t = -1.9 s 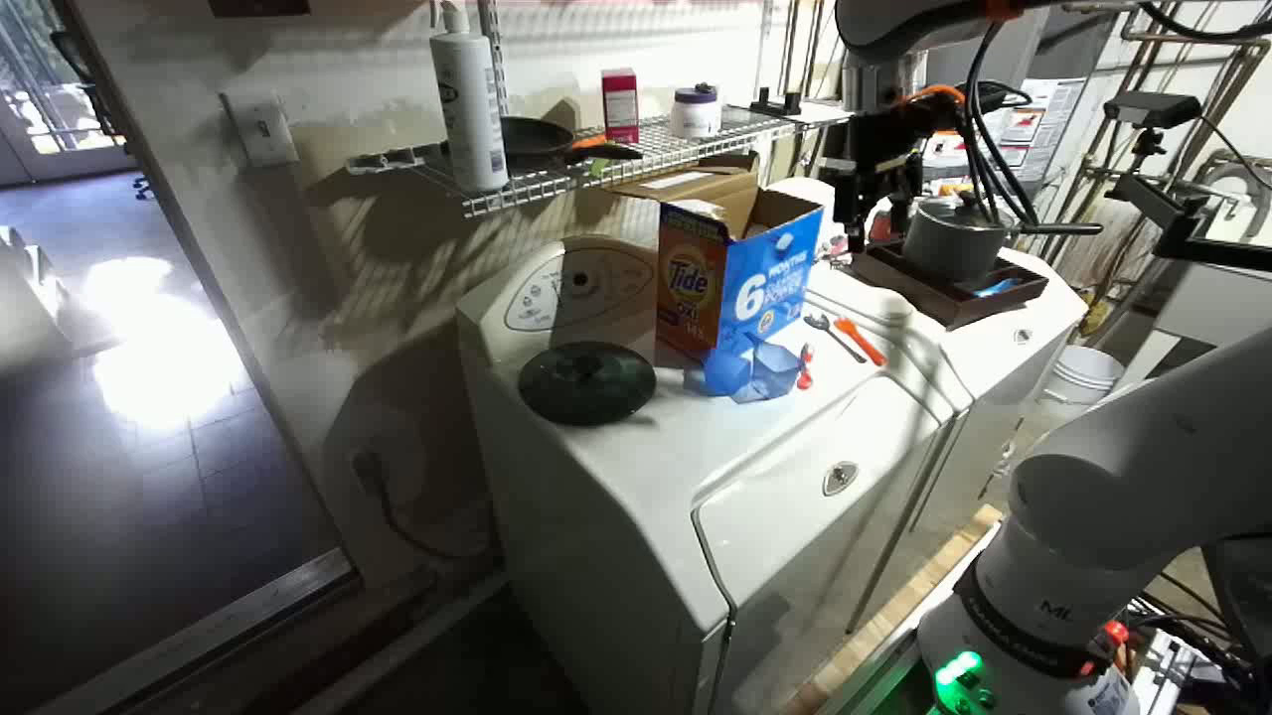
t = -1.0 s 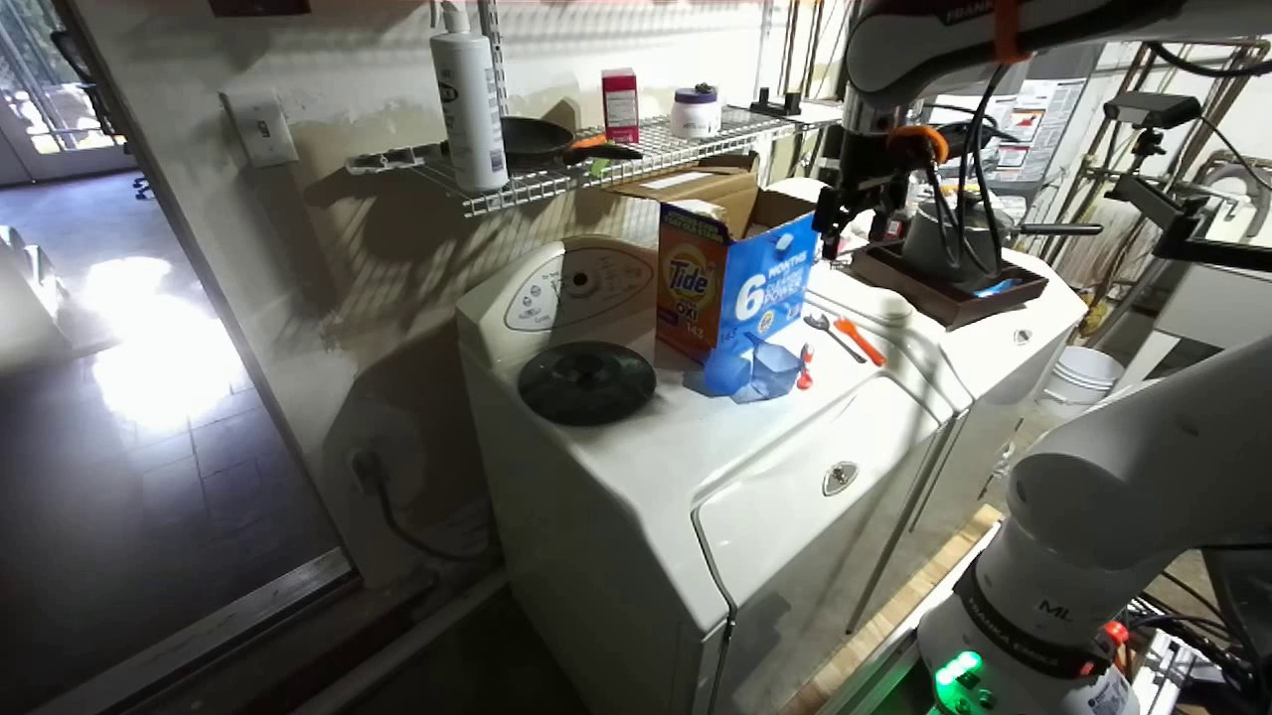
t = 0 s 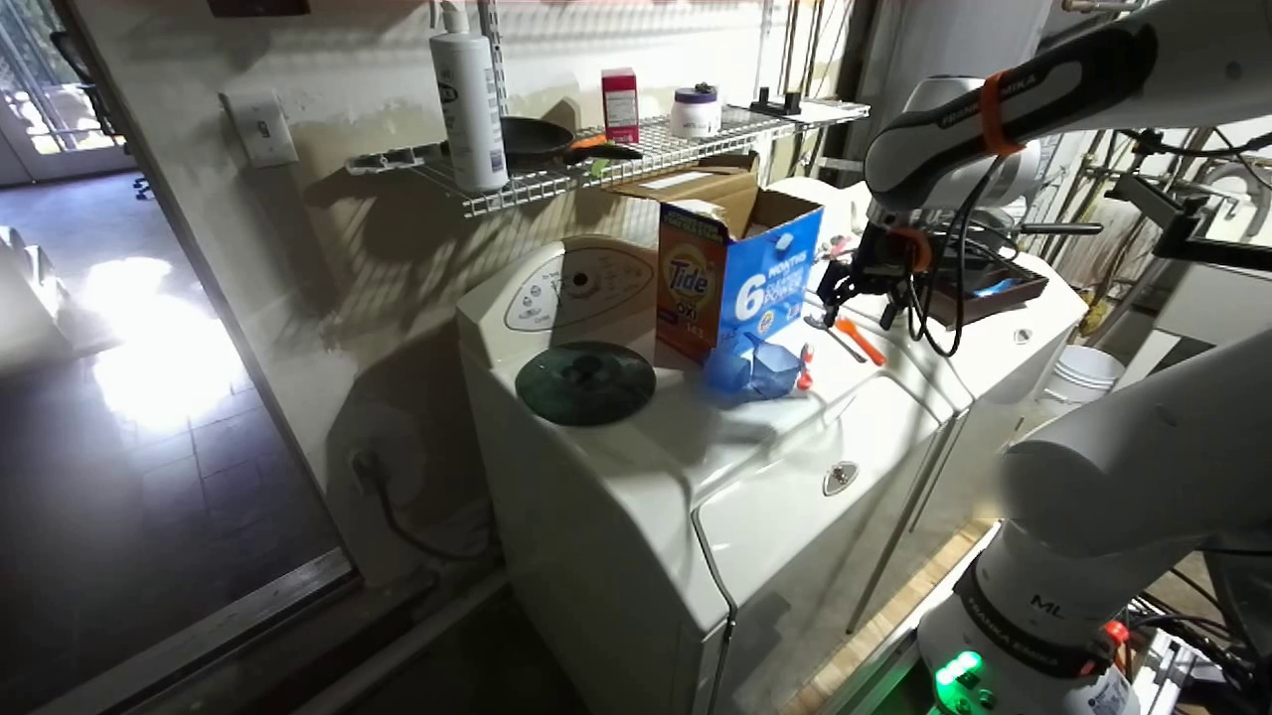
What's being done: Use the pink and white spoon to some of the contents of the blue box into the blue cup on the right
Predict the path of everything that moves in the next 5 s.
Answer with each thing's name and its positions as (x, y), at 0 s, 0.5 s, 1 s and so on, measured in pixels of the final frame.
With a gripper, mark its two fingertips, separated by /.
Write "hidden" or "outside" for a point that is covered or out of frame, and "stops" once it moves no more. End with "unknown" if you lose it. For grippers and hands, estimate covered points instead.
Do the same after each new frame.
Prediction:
pink and white spoon: (805, 365) (805, 365) (805, 365) (805, 365) (805, 365) (805, 365) (805, 365) (805, 365) (805, 365) (810, 365) (830, 341)
gripper: (882, 327)/(830, 325) (881, 331)/(830, 330) (866, 335)/(818, 337) (859, 334)/(811, 337) (852, 339)/(806, 339) (844, 345)/(798, 340) (835, 346)/(797, 341) (833, 346)/(794, 342) (821, 349)/(799, 347) (815, 349)/(806, 348) (831, 329)/(822, 328)

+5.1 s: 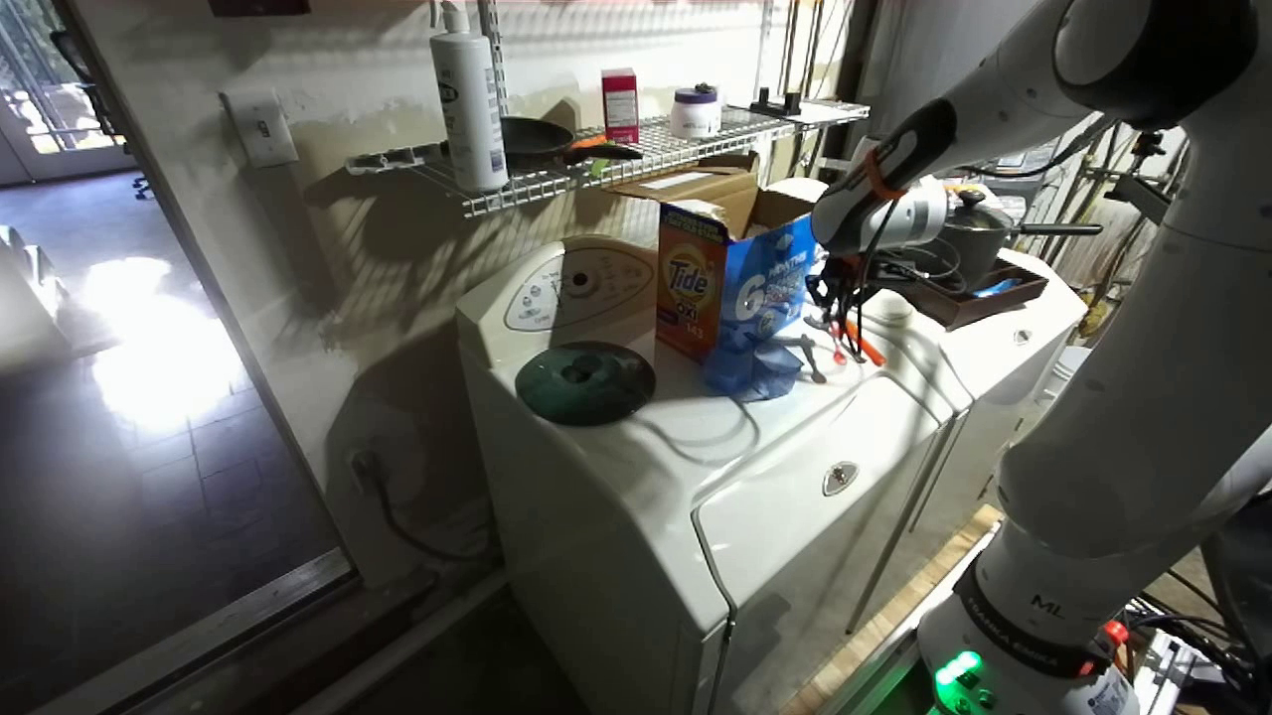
pink and white spoon: (833, 338) (842, 283) (838, 235) (832, 197) (829, 193) (837, 161) (809, 164) (780, 184) (765, 200) (757, 212) hidden
gripper: (834, 321)/(825, 320) (839, 261)/(829, 262) (826, 196)/(817, 199) (816, 155)/(806, 157) (816, 151)/(807, 154) (842, 121)/(831, 121) (823, 119)/(813, 117) (799, 142)/(789, 140) (781, 155)/(771, 154) (771, 169)/(761, 169) (764, 185)/(755, 184)

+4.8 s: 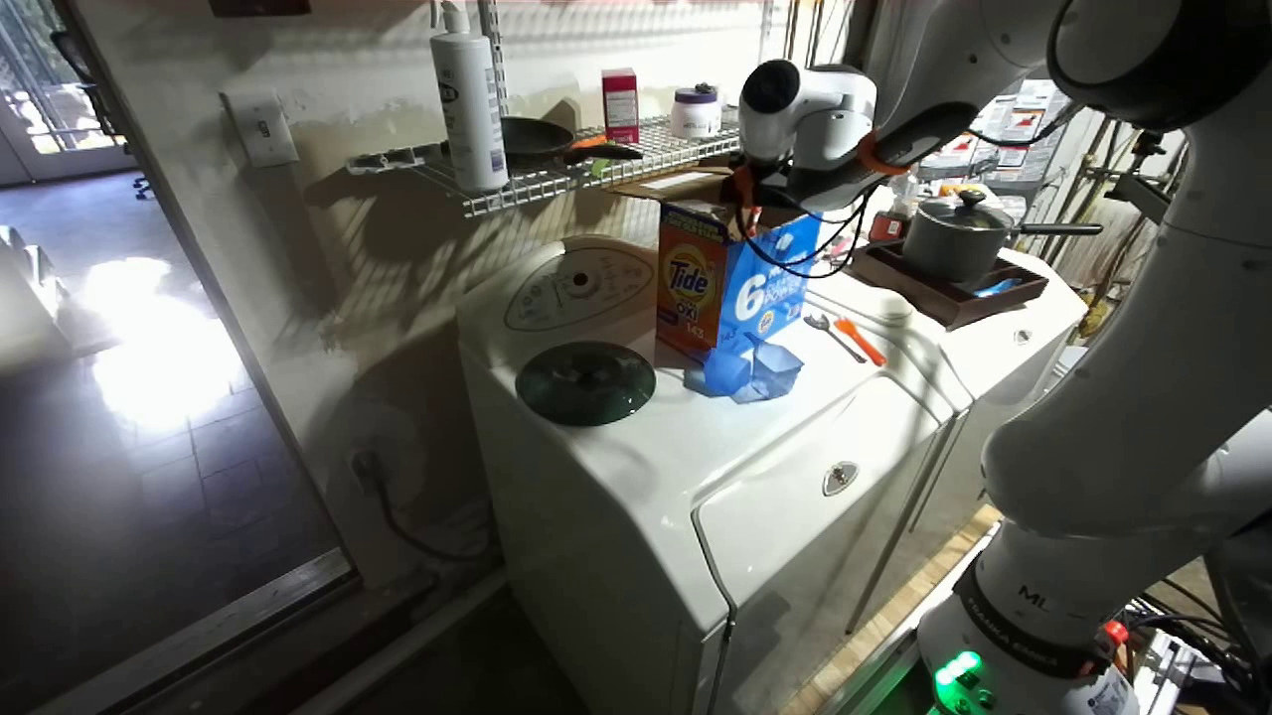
gripper: (766, 180)/(757, 179) (765, 189)/(756, 188) (768, 200)/(759, 199) (770, 207)/(761, 206) (769, 212)/(760, 212) (771, 217)/(762, 217) (770, 220)/(761, 220) (769, 218)/(760, 218) (779, 226)/(770, 226) (778, 239)/(769, 238) (783, 247)/(774, 248)

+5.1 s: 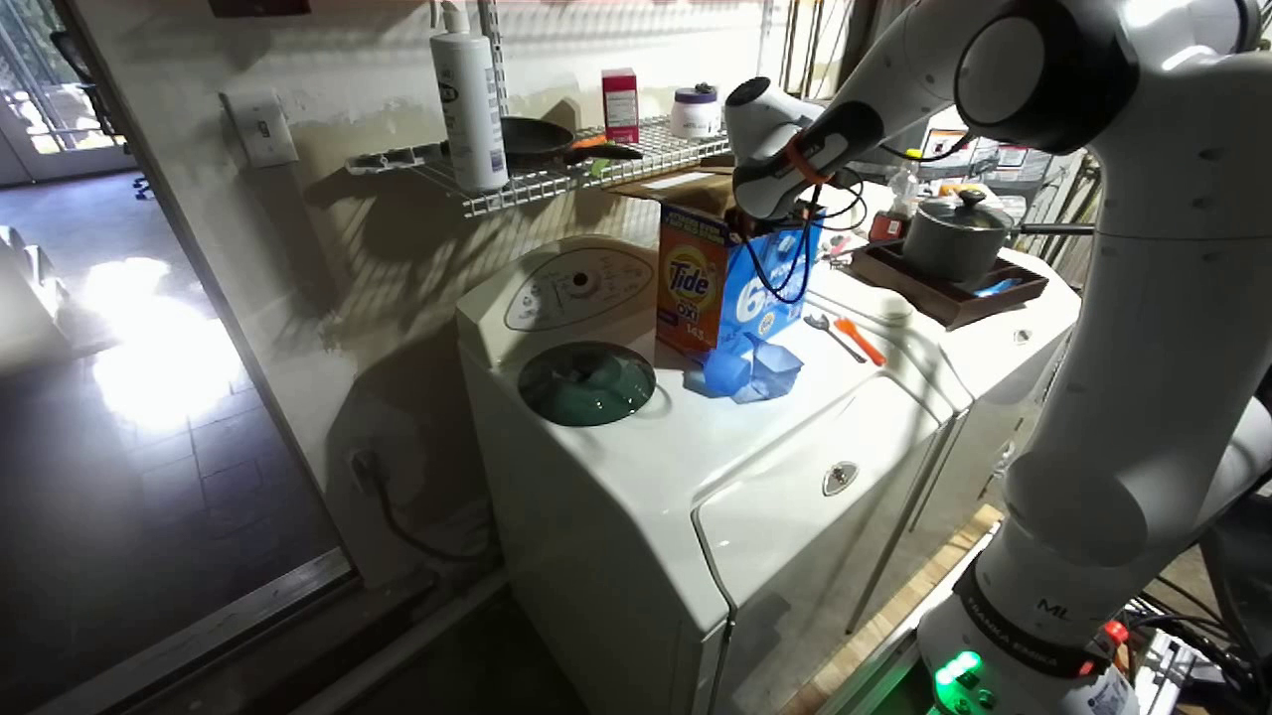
gripper: (784, 250)/(775, 250) (782, 255)/(774, 255) (779, 257)/(771, 258) (777, 263)/(769, 264) (778, 267)/(769, 268) (774, 273)/(765, 274) (769, 281)/(760, 281) (765, 287)/(757, 287) (766, 287)/(757, 286) (776, 268)/(768, 267) (782, 240)/(773, 238)

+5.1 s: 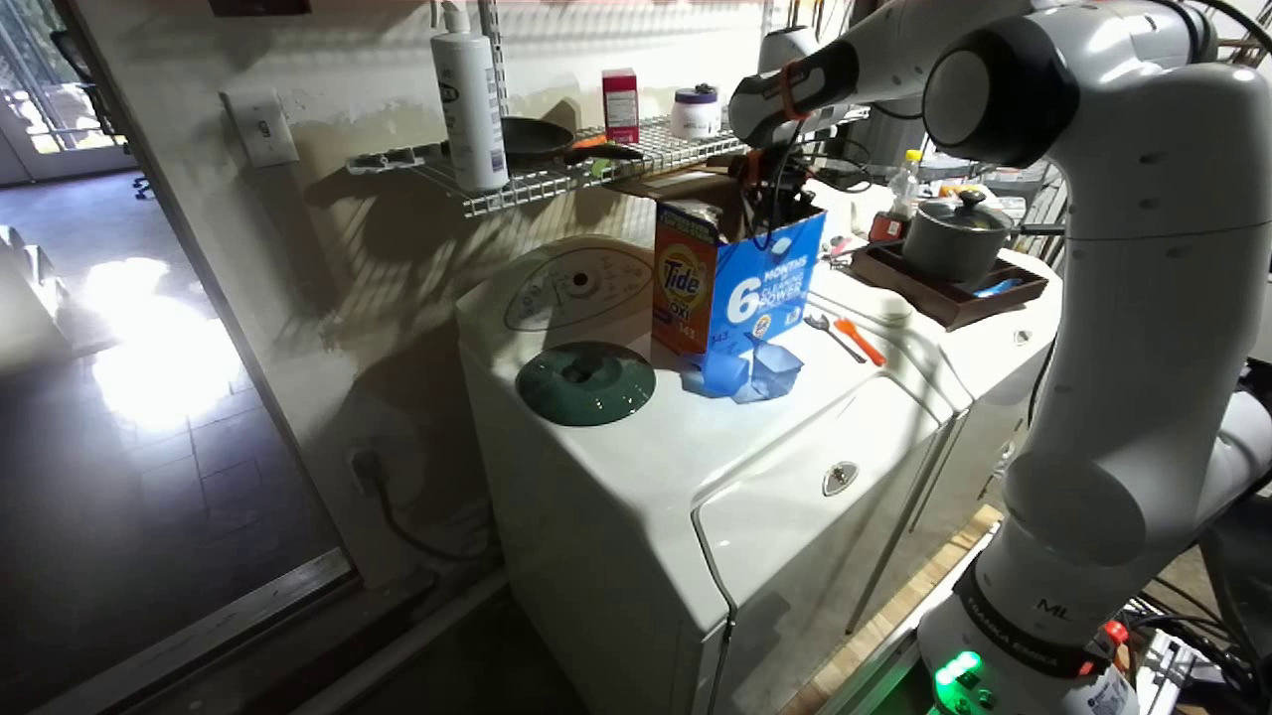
pink and white spoon: hidden (765, 205) (771, 175) (782, 151) (789, 159) (809, 186) (827, 216) (832, 242) (832, 260) (826, 272) (820, 283)
gripper: (782, 236)/(773, 235) (781, 208)/(772, 206) (783, 178)/(774, 176) (793, 147)/(784, 146) (799, 151)/(789, 151) (825, 174)/(815, 172) (841, 206)/(830, 204) (850, 228)/(840, 226) (843, 253)/(833, 251) (843, 263)/(833, 261) (842, 266)/(831, 264)

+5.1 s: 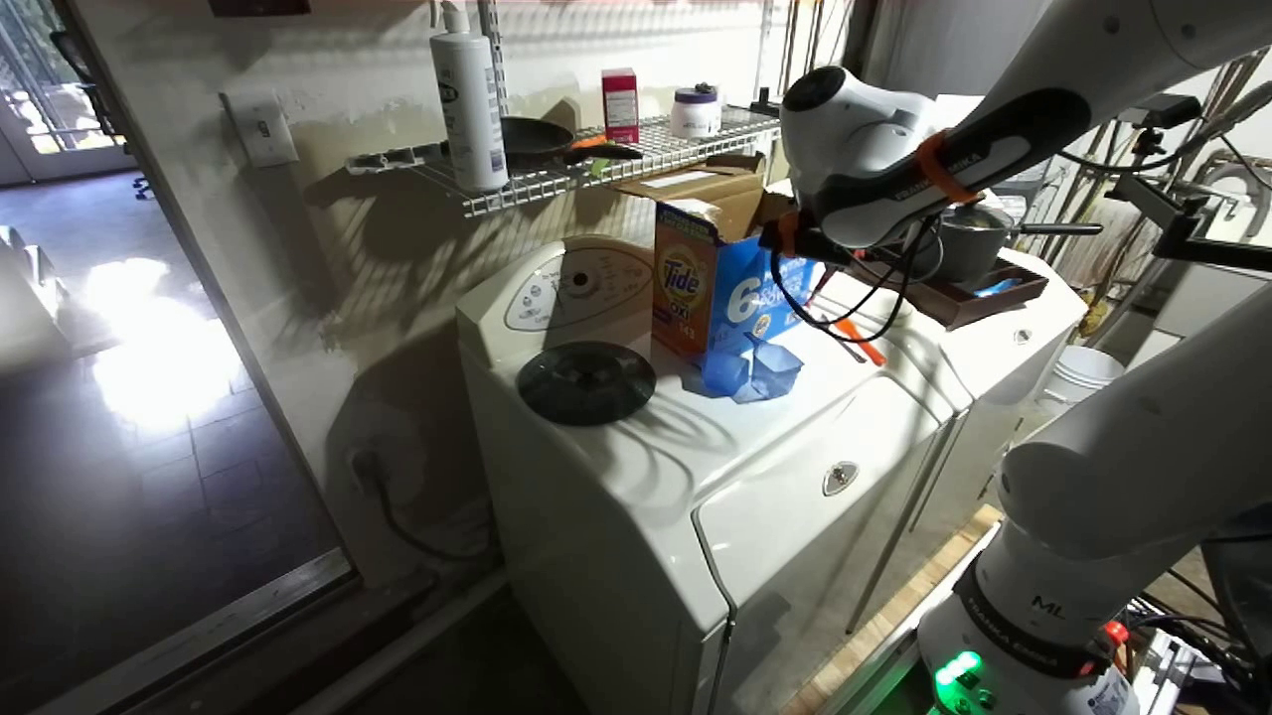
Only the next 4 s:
pink and white spoon: (819, 286) (798, 303) (785, 314) (775, 320) (771, 324) (769, 327) (769, 331) stops
gripper: (839, 265)/(829, 263) (825, 270)/(816, 267) (816, 271)/(806, 269) (808, 272)/(798, 270) (809, 269)/(799, 267) (805, 263)/(795, 262) (797, 262)/(787, 261) (796, 257)/(786, 256) (796, 251)/(785, 250)

